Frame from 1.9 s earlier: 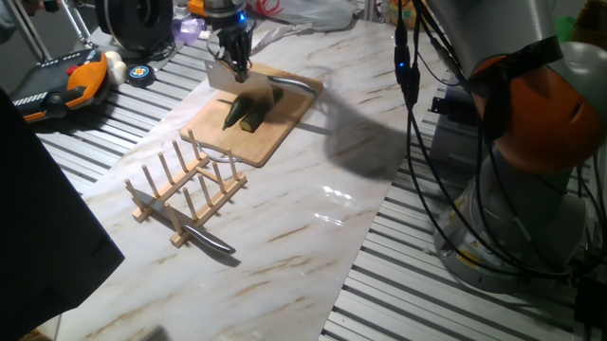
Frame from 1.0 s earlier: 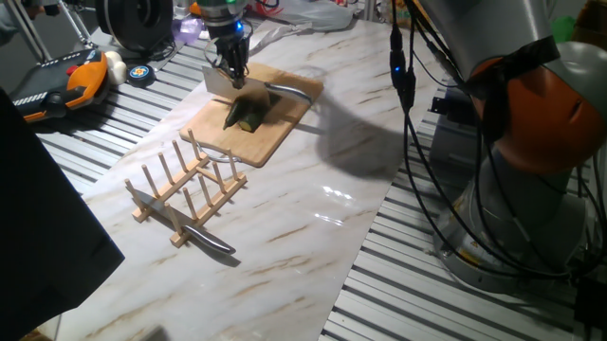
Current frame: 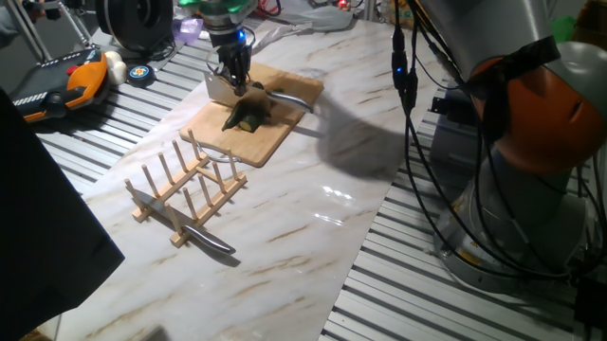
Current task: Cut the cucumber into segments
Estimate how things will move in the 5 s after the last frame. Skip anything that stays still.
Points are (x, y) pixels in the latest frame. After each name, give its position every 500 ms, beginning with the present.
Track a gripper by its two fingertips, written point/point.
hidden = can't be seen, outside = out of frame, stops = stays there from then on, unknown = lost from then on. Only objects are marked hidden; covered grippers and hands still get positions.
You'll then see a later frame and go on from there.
steel cleaver: (251, 97) (252, 98) (253, 99) (257, 99) (258, 97) (257, 95) (259, 92) (263, 87) (258, 79) (254, 73) (246, 74)
gripper: (243, 95)/(243, 95) (244, 98)/(244, 97) (245, 101)/(245, 101) (249, 100)/(250, 100) (250, 96)/(251, 96) (249, 94)/(249, 93) (251, 93)/(251, 93) (256, 85)/(256, 85) (249, 80)/(250, 80) (246, 72)/(247, 72) (237, 72)/(238, 72)

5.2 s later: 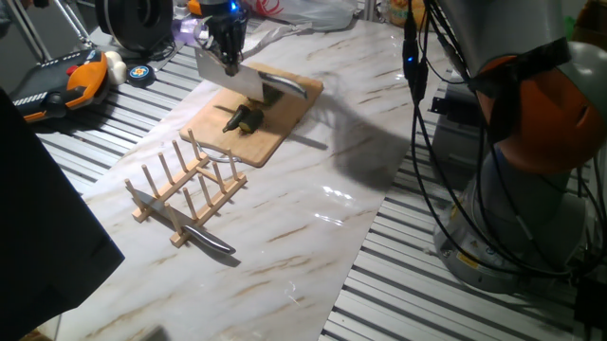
steel cleaver: (242, 76) (239, 81) (238, 82) (238, 82) (238, 79) (235, 82) (234, 91) (234, 101) stops
gripper: (234, 75)/(234, 75) (231, 80)/(232, 80) (231, 81)/(231, 80) (231, 81)/(231, 81) (232, 78)/(232, 78) (226, 82)/(226, 82) (223, 94)/(223, 93) (224, 102)/(224, 102) stops

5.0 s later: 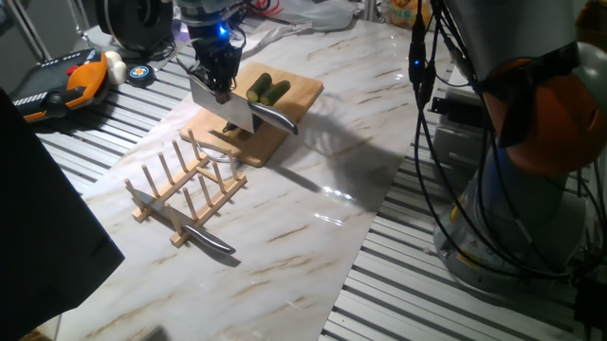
steel cleaver: (234, 105) (234, 107) (230, 113) (224, 126) (217, 139) (212, 151) (212, 156) (213, 161) (215, 165) (216, 170) (216, 172)
gripper: (225, 102)/(226, 102) (225, 102)/(226, 102) (219, 104)/(220, 103) (207, 111)/(208, 110) (202, 122)/(202, 121) (199, 137)/(200, 136) (197, 139)/(198, 139) (201, 150)/(202, 150) (203, 156)/(204, 156) (204, 159)/(205, 159) (206, 163)/(207, 162)

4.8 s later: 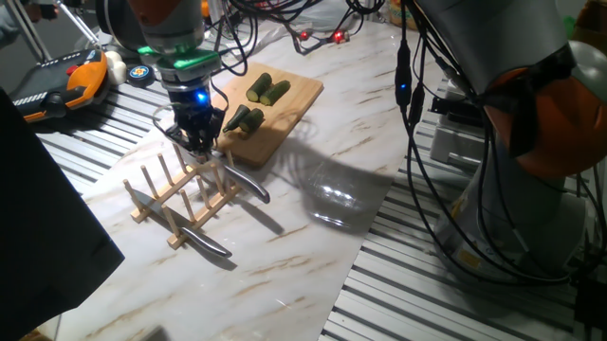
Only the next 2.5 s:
gripper: (206, 162)/(206, 162) (201, 166)/(211, 160) (198, 166)/(213, 158) (194, 158)/(211, 149) (196, 129)/(212, 119) (205, 116)/(215, 108)

